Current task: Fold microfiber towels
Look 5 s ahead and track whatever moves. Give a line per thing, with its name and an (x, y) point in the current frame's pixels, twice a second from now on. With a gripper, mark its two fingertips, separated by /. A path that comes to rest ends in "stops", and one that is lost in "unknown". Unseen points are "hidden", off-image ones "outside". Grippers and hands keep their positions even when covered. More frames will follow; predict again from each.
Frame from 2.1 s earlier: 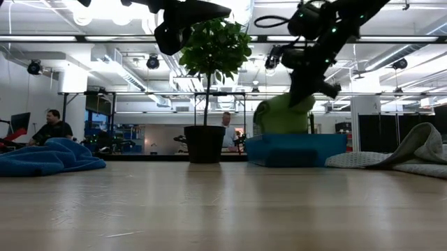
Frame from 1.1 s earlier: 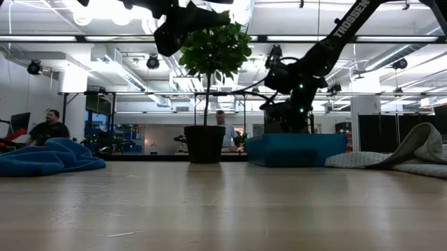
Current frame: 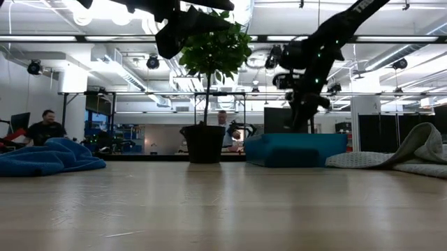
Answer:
robot's left gripper: (229, 27)/(233, 12) (231, 32)/(235, 18) (231, 35)/(235, 20) (231, 35)/(235, 21) (231, 36)/(235, 22) (231, 37)/(235, 23) (231, 38)/(236, 25) (199, 44)/(202, 33) (125, 44)/(127, 32) (84, 120)/(94, 120) (89, 152)/(97, 154)
robot's right gripper: (293, 129)/(291, 128) (294, 149)/(294, 149) (287, 144)/(287, 144) (273, 141)/(273, 141) (287, 146)/(287, 146) (274, 144)/(274, 144) (272, 122)/(272, 122) (304, 51)/(304, 51) (303, 35)/(303, 35) (280, 30)/(280, 30) (268, 0)/(268, 0)

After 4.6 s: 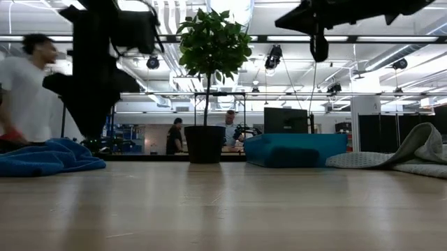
blue microfiber towel: (49, 159) (49, 159) (50, 159) (72, 147) (125, 119) (178, 90) (203, 73) (208, 58) (212, 40) (211, 44) (202, 62)
robot's left gripper: (84, 131)/(93, 132) (96, 151)/(104, 153) (86, 165)/(94, 168) (89, 169)/(89, 169) (148, 20)/(148, 20) (183, 1)/(183, 1) outside outside outside outside outside
robot's right gripper: (275, 26)/(275, 26) outside outside outside outside outside outside outside outside outside outside

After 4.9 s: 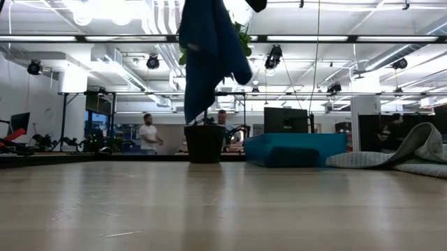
blue microfiber towel: (210, 52) (173, 106) (173, 92) (174, 94) (175, 96) (176, 94) (187, 84) (274, 99) (295, 111) (306, 110) (295, 112)
robot's left gripper: outside (168, 11)/(168, 11) (176, 8)/(176, 8) (176, 0)/(176, 0) outside outside (145, 2)/(145, 2) (122, 16)/(122, 16) outside outside (269, 41)/(288, 13)
robot's right gripper: outside outside (204, 4)/(211, 19) (195, 69)/(203, 75) (184, 73)/(187, 75) (192, 83)/(194, 84) (253, 32)/(253, 32) outside outside outside outside

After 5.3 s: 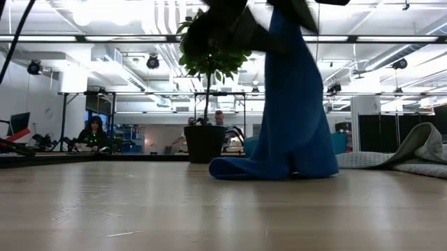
blue microfiber towel: (290, 113) (288, 109) (292, 101) (311, 100) (326, 98) (313, 93) (283, 84) (255, 77) (240, 77) (228, 128) (226, 181)
robot's left gripper: (289, 48)/(313, 30) (289, 69)/(312, 56) (256, 86)/(276, 82) (309, 16)/outside (283, 53)/(303, 44) (262, 73)/(282, 68) (242, 65)/(242, 65) (193, 4)/(193, 4) outside outside (138, 119)/(138, 119)
robot's right gripper: outside outside outside outside outside outside outside outside outside outside (319, 132)/(319, 132)

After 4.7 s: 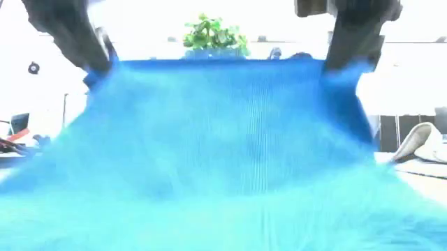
blue microfiber towel: (223, 162) (226, 187) (220, 190) (220, 190) (220, 190) (220, 190) (221, 182) (235, 142) (250, 142) (264, 165) (272, 169)
robot's left gripper: (109, 66)/(109, 66) (149, 128)/(149, 128) (163, 124)/(166, 123) (64, 124)/(13, 106) (26, 174)/outside (37, 192)/outside (3, 233)/outside outside (8, 100)/(8, 100) (113, 114)/(113, 114) (138, 127)/(138, 127)
robot's right gripper: (335, 67)/(335, 67) (308, 141)/(308, 141) (287, 122)/(292, 126) (306, 38)/(299, 62) (397, 95)/(326, 123) outside/(381, 202) (439, 226)/(402, 214) outside outside (438, 96)/(438, 96) (375, 120)/(375, 120)

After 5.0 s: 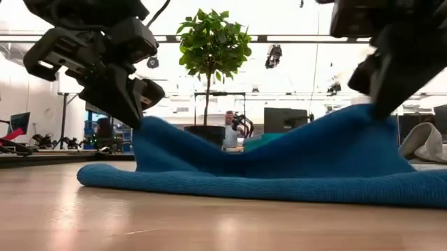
blue microfiber towel: (272, 169) (269, 174) (269, 177) (269, 182) (232, 190) (185, 199) (171, 201) (171, 201) (180, 188) (175, 188) (175, 188)
robot's left gripper: (138, 127)/(138, 127) (145, 152)/(145, 152) (157, 147)/(155, 148) (146, 154)/(139, 152) (95, 200)/(94, 200) (75, 215)/(75, 215) (235, 110)/(235, 110) (248, 172)/(248, 172) (190, 171)/(190, 171) (128, 111)/(128, 111) (56, 146)/(50, 146)
robot's right gripper: (375, 120)/(375, 120) (381, 153)/(381, 153) (361, 148)/(360, 149) (326, 118)/(330, 129) (348, 198)/(348, 199) (310, 164)/(310, 164) (367, 78)/(367, 79) (424, 12)/(424, 12) (337, 54)/(337, 55) (269, 22)/(269, 29) (228, 91)/(222, 103)

